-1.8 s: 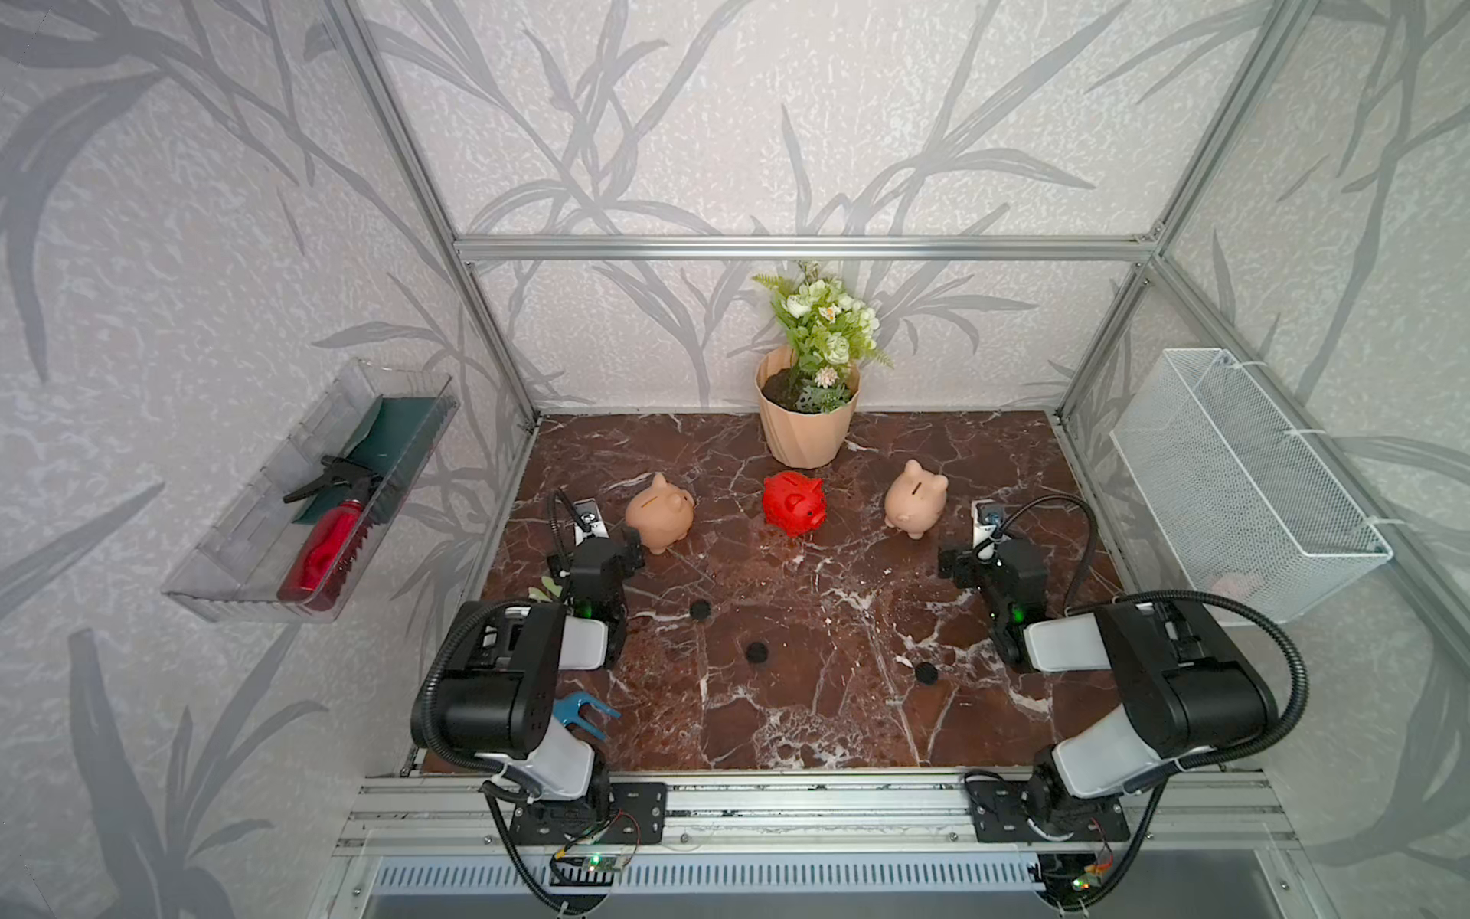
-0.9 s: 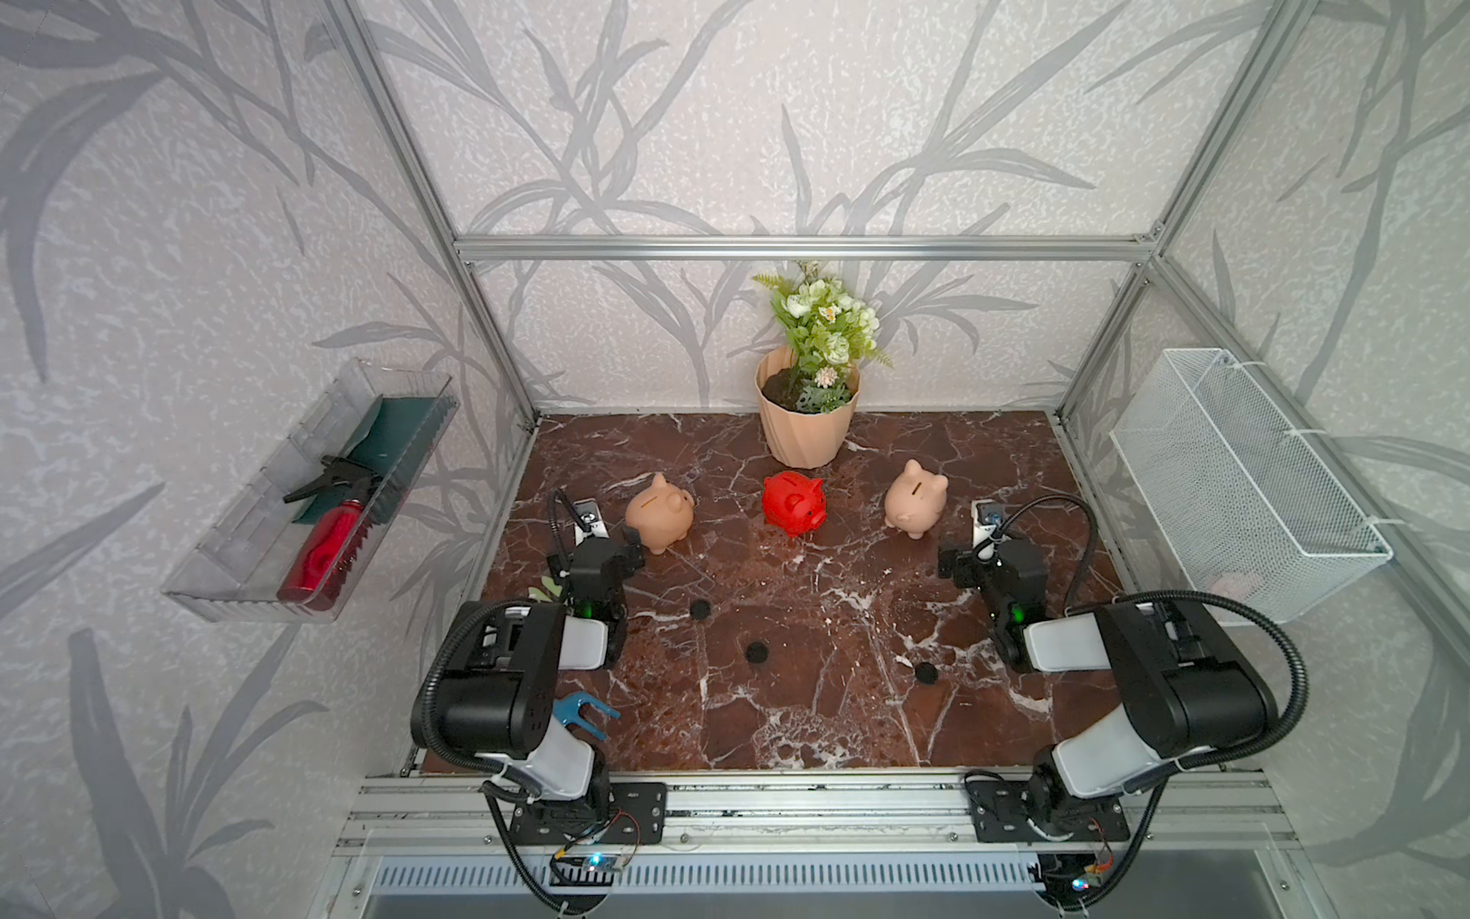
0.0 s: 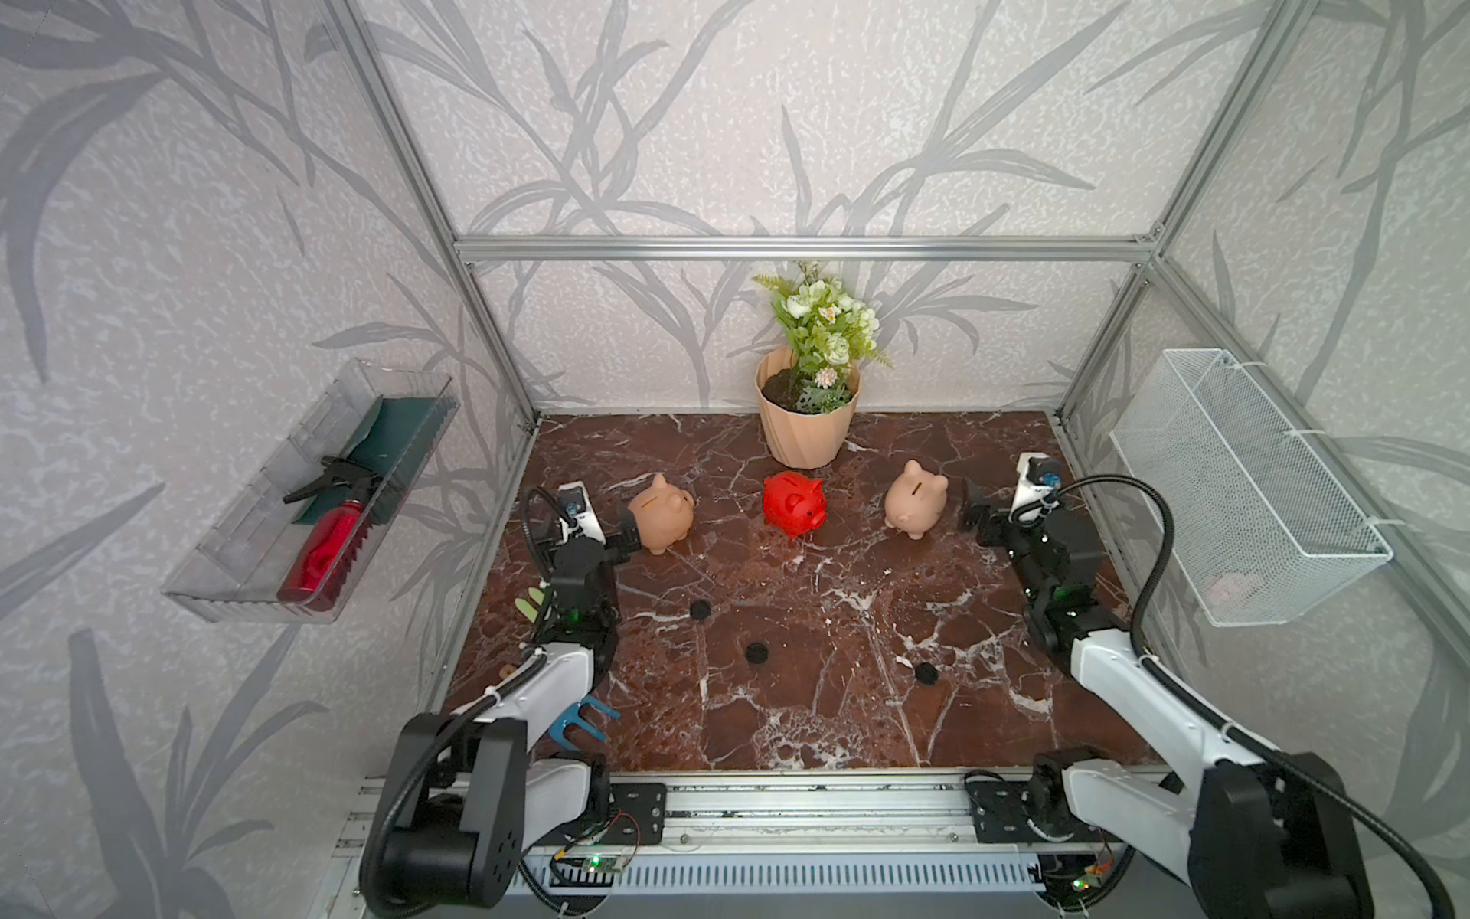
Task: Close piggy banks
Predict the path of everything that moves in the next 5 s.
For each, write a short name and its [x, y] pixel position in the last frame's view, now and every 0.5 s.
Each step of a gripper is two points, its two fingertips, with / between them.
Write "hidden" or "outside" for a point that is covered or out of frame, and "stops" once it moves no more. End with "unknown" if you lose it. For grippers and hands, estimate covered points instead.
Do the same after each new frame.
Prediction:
terracotta piggy bank: [659, 515] [659, 515] [666, 521] [673, 528] [685, 540] [690, 546] [691, 547] stops
left gripper: [639, 549]/[629, 519] [659, 494]/[659, 469] [680, 502]/[680, 475] [694, 510]/[698, 486] [687, 522]/[710, 518] [683, 529]/[716, 538] [682, 532]/[717, 545] stops
right gripper: [962, 528]/[965, 496] [919, 538]/[898, 496] [903, 562]/[875, 521] [891, 582]/[856, 540] [889, 583]/[853, 543] [889, 584]/[851, 545] stops

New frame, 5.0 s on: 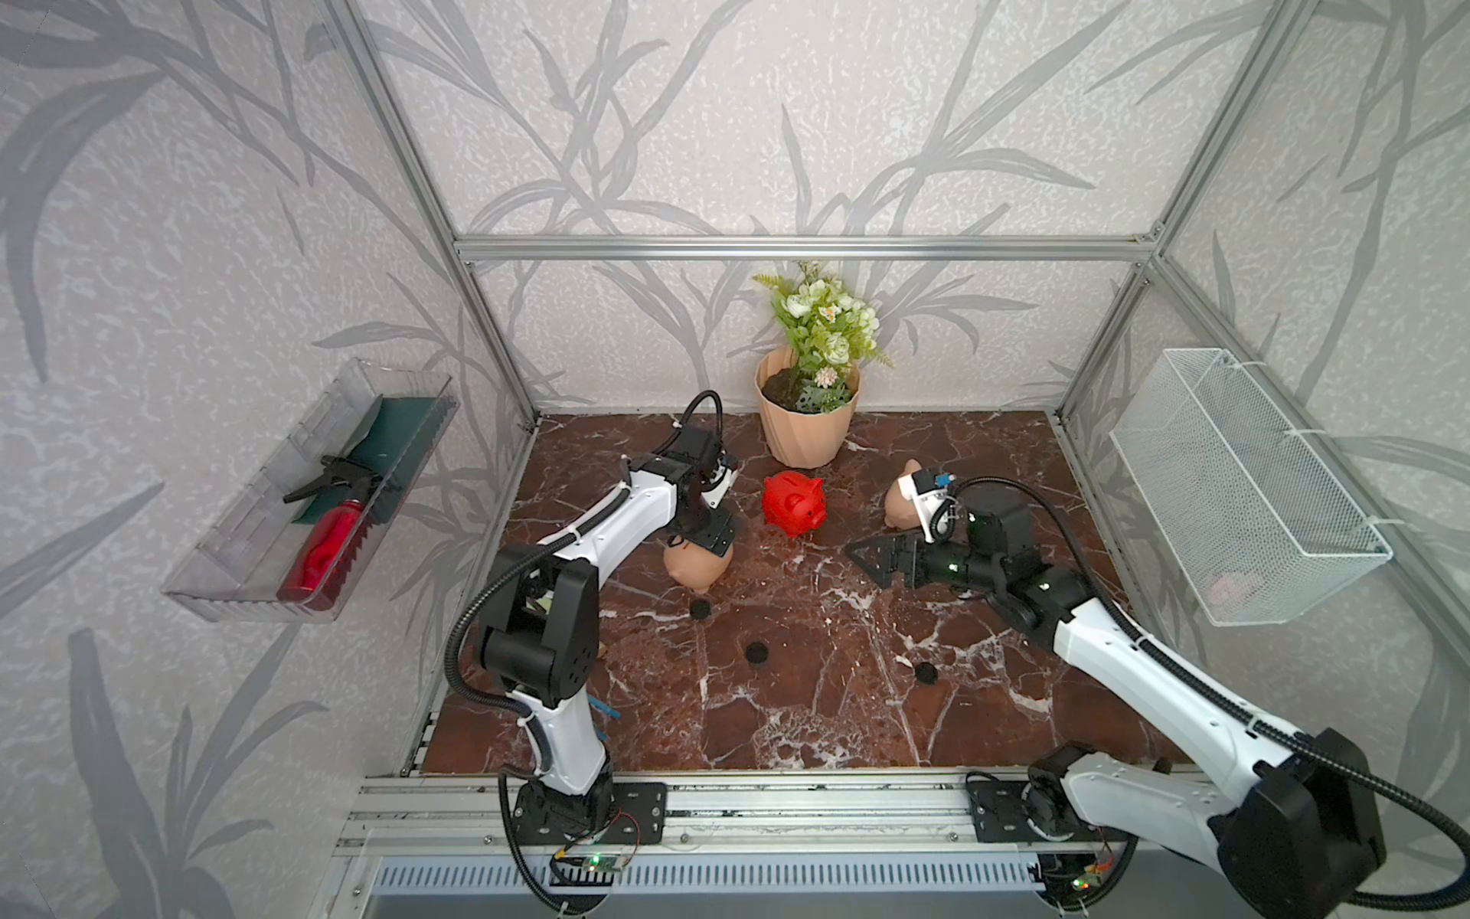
terracotta piggy bank: [698, 556] [703, 551] [708, 546] [713, 555] [719, 557] [721, 556] [729, 556] stops
left gripper: [687, 540]/[721, 554] [690, 532]/[722, 537] [693, 525]/[723, 521] [689, 528]/[722, 515] [687, 521]/[716, 503] [693, 535]/[711, 517] [704, 554]/[720, 537] [710, 559]/[726, 542] [705, 560]/[717, 540] [672, 553]/[677, 528] [668, 551]/[673, 526]
right gripper: [882, 586]/[843, 549] [881, 586]/[842, 550] [880, 586]/[841, 551] [880, 586]/[841, 551] [878, 587]/[839, 551] [867, 602]/[832, 568] [841, 629]/[811, 601] [811, 654]/[783, 630] [782, 673]/[757, 650] [767, 673]/[743, 648] [764, 674]/[741, 651]

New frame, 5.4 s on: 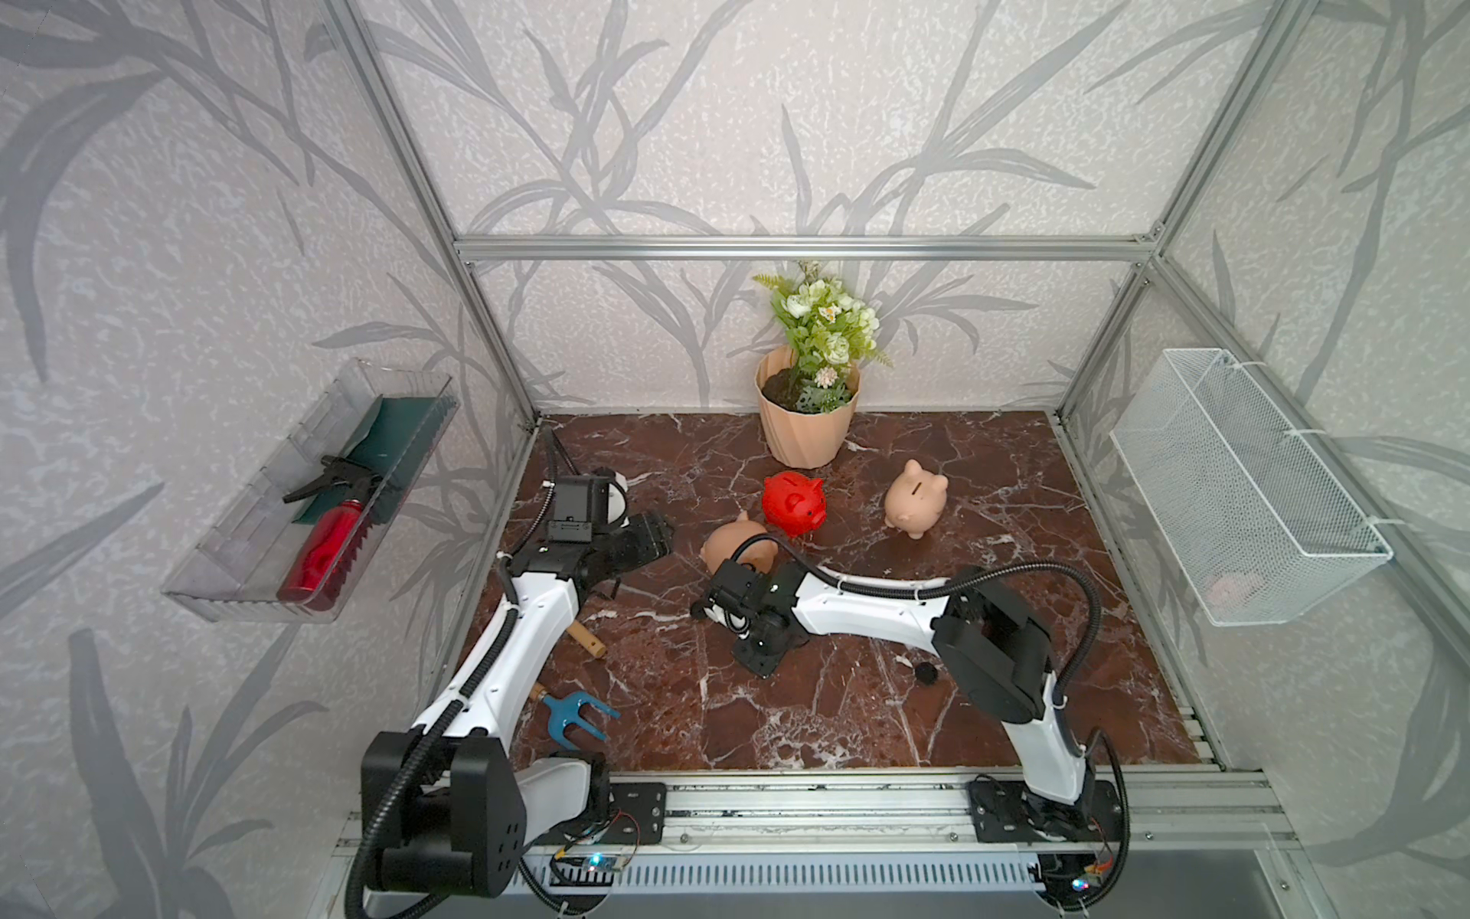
black round plug: hidden hidden hidden hidden hidden [790, 628] [842, 595] [862, 585] stops
left gripper: [668, 551]/[673, 526] [668, 551]/[673, 526] [668, 551]/[673, 526] [668, 550]/[673, 525] [684, 532]/[689, 506] [714, 505]/[722, 483] [730, 505]/[745, 489] [739, 517]/[760, 504] [742, 535]/[765, 524] [744, 547]/[767, 538] [746, 561]/[769, 549]
right gripper: [763, 675]/[740, 655] [763, 675]/[740, 656] [763, 675]/[742, 657] [763, 675]/[742, 657] [771, 670]/[751, 651] [803, 647]/[787, 627] [854, 610]/[843, 593] [871, 599]/[864, 582] stops

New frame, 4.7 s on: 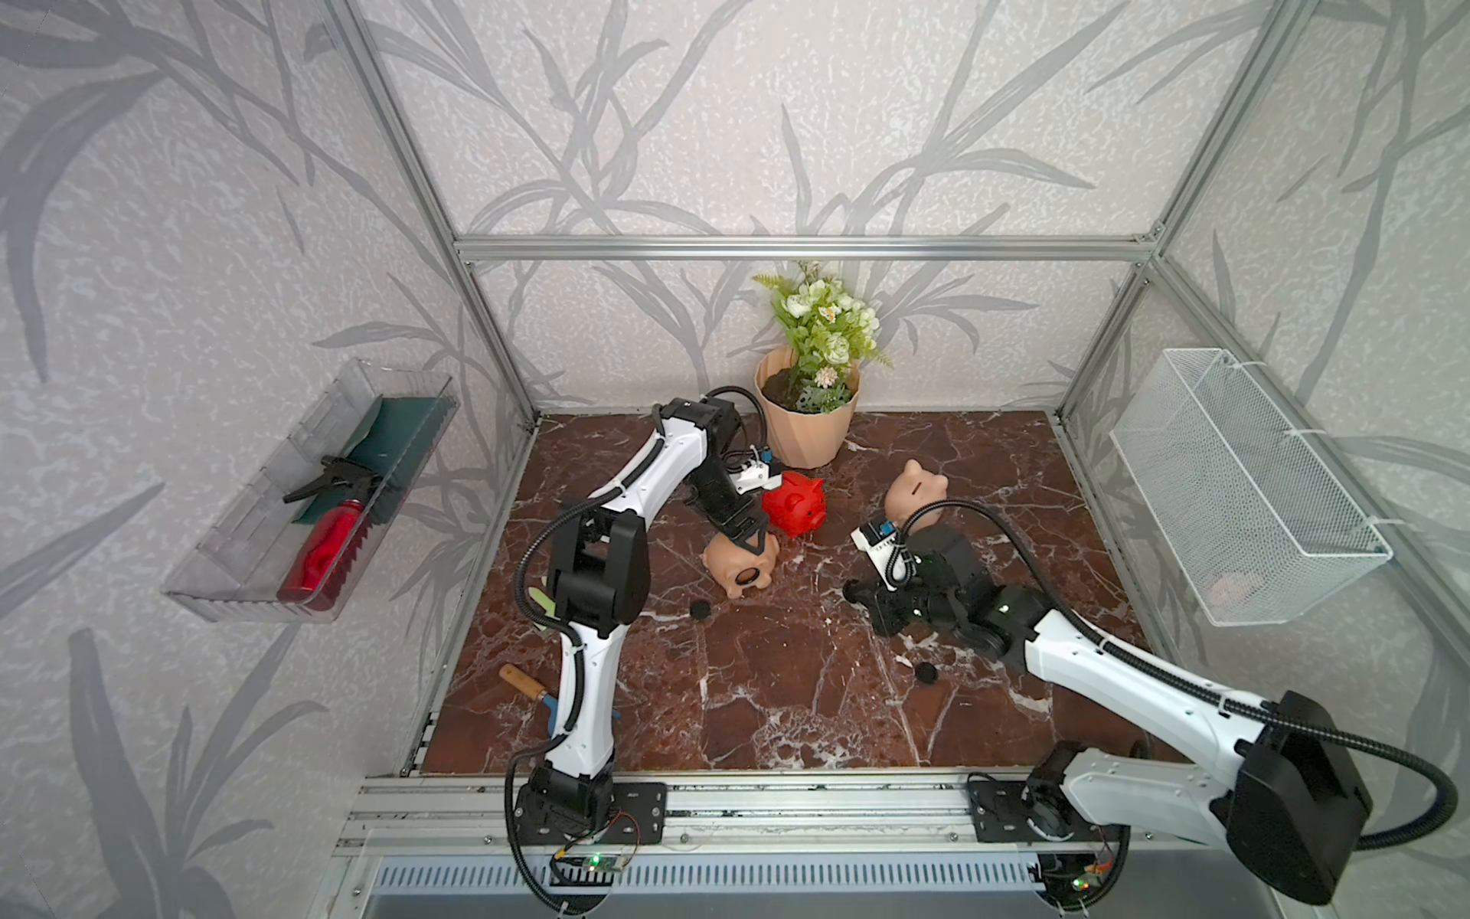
terracotta piggy bank: [740, 561] [743, 567] [748, 571] [757, 591] [755, 592] [756, 590] [761, 589] stops
black round plug: [852, 590] [855, 589] [856, 592] [864, 589] [868, 593] [860, 602] [839, 613] [820, 607] [814, 603] [807, 603] [799, 602]
left gripper: [744, 551]/[767, 542] [748, 563]/[771, 551] [754, 568]/[775, 555] [762, 588]/[785, 575] stops
right gripper: [861, 604]/[857, 586] [864, 603]/[860, 585] [866, 606]/[861, 587] [873, 603]/[868, 585] [877, 607]/[872, 589] [868, 615]/[865, 597] [845, 625]/[846, 606] [825, 619]/[827, 600] [818, 614]/[821, 596] [812, 613]/[814, 596] [804, 611]/[806, 595]

